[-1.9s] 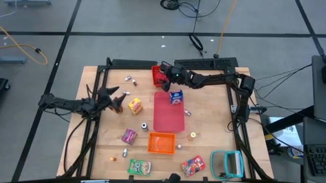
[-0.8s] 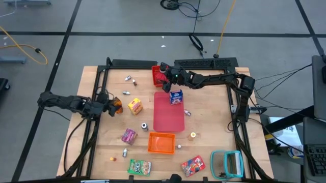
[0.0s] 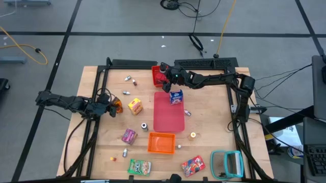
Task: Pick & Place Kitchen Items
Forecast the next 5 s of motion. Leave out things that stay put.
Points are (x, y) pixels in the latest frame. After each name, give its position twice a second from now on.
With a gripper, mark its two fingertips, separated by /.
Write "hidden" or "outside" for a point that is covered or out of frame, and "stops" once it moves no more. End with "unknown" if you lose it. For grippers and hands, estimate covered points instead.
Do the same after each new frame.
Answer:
orange snack bag: (117, 106) (118, 102) (119, 93) (128, 84) (137, 77) (147, 71) (153, 68) (151, 64) (152, 64) (155, 67) (156, 68)
robot's left gripper: (118, 104)/(119, 105) (122, 103)/(122, 103) (120, 92)/(120, 92) (130, 83)/(130, 83) (139, 76)/(139, 76) (149, 69)/(149, 69) (155, 68)/(155, 68) (153, 64)/(153, 64) (154, 64)/(154, 64) (156, 66)/(156, 66) (158, 70)/(158, 70)
robot's right gripper: (160, 80)/(164, 73) (160, 80)/(164, 73) (160, 80)/(164, 73) (158, 82)/(162, 75) (161, 87)/(164, 79) (163, 98)/(165, 90) stops

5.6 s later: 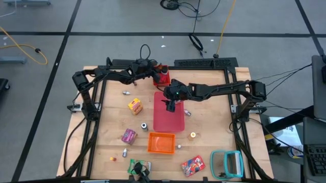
small dropper bottle with purple label: (187, 113) (187, 113) (187, 113) (187, 113) (187, 113) (187, 113) (187, 113) (187, 114) (188, 113) (190, 108) (191, 101)
robot's left gripper: (158, 68)/(161, 70) (155, 65)/(159, 69) (153, 74)/(157, 79) (157, 82)/(159, 88) (158, 87)/(161, 93) (160, 91)/(162, 97) (160, 93)/(162, 99) (161, 97)/(162, 103) (161, 97)/(162, 104) (161, 97)/(163, 103) (165, 94)/(167, 100)
robot's right gripper: (161, 100)/(163, 92) (161, 100)/(163, 92) (174, 101)/(175, 92) (188, 107)/(190, 99) (191, 116)/(193, 108) (191, 118)/(193, 110) (188, 118)/(190, 111) (187, 117)/(189, 112) (188, 115)/(188, 114) (192, 109)/(193, 107) (190, 103)/(191, 101)

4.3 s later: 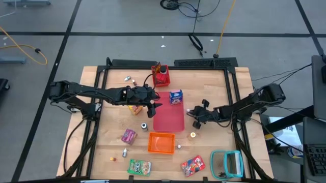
small dropper bottle with purple label: (190, 111) (191, 104) (190, 99) (189, 96) (186, 96) (183, 97) (180, 99) (177, 99) (170, 102) (163, 118) (157, 135)
robot's left gripper: (161, 97)/(163, 104) (163, 95)/(165, 102) (167, 92)/(169, 98) (177, 94)/(177, 101) (179, 92)/(180, 99) (180, 94)/(181, 100) (180, 99)/(180, 101) (180, 99)/(180, 101) (172, 102)/(172, 104) (164, 129)/(164, 130) (157, 137)/(157, 139)
robot's right gripper: (191, 112)/(191, 111) (192, 105)/(192, 104) (188, 99)/(189, 98) (188, 97)/(189, 95) (188, 98)/(188, 97) (180, 99)/(181, 98) (179, 100)/(179, 98) (178, 101)/(179, 98) (180, 101)/(181, 97) (182, 99)/(184, 95) (182, 99)/(184, 95)

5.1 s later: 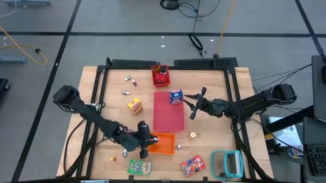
small dropper bottle with purple label: (156, 139) (158, 142) hidden hidden (160, 144) stops
robot's left gripper: (158, 139)/(158, 140) (161, 141)/(161, 143) (161, 139)/(162, 143) (161, 138)/(162, 142) (164, 141)/(165, 145) (166, 140)/(166, 144) (165, 138)/(166, 142) stops
robot's right gripper: (182, 99)/(184, 95) (182, 99)/(184, 95) (182, 99)/(184, 95) (182, 99)/(184, 95) (182, 99)/(184, 95) (181, 111)/(181, 107) (191, 135)/(190, 131) (194, 140)/(191, 131) (193, 140)/(190, 132) stops

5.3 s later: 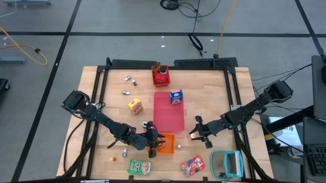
beige bottle with cream cap: (192, 137) (192, 135) (188, 133) (179, 136) (172, 139) (170, 139) (170, 139) (170, 139) (170, 139) stops
robot's right gripper: (191, 139)/(189, 135) (190, 137)/(189, 132) (187, 136)/(185, 130) (178, 139)/(176, 134) (171, 140)/(169, 135) (169, 142)/(167, 137) (169, 142)/(167, 136) (169, 142)/(167, 136) (169, 142)/(167, 136) (170, 143)/(167, 135) (176, 143)/(172, 135)

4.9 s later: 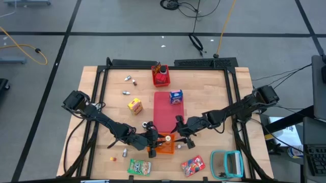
small white-capped bottle: (179, 147) (179, 147) (179, 147) (179, 147) (179, 147) (179, 146) (180, 145) (181, 136) (178, 127) (177, 123) (176, 121)
robot's left gripper: (165, 137)/(166, 141) (165, 137)/(166, 141) (165, 137)/(166, 141) (165, 137)/(166, 141) (165, 137)/(166, 141) (165, 137)/(166, 141) (165, 137)/(166, 141) (165, 137)/(166, 141) (167, 123)/(168, 127) (172, 119)/(173, 123) (173, 116)/(174, 122)
robot's right gripper: (174, 142)/(171, 134) (180, 147)/(177, 139) (183, 149)/(180, 142) (182, 149)/(179, 142) (179, 150)/(177, 144) (178, 149)/(177, 145) (179, 147)/(179, 146) (181, 136)/(180, 135) (178, 127)/(178, 125) (176, 122)/(176, 121) (176, 121)/(176, 119)

